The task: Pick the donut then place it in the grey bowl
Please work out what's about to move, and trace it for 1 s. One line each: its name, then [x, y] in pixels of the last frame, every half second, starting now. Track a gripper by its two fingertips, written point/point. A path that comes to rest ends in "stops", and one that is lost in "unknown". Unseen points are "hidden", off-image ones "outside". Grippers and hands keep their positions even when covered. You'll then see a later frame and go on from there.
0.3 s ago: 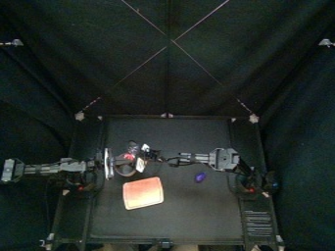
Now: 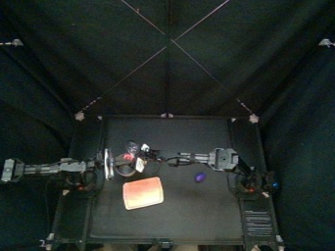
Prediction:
pink donut: [128, 158] [128, 164] [123, 171]
right gripper: [129, 154]/[127, 161] [127, 154]/[126, 168] [127, 155]/[125, 170]

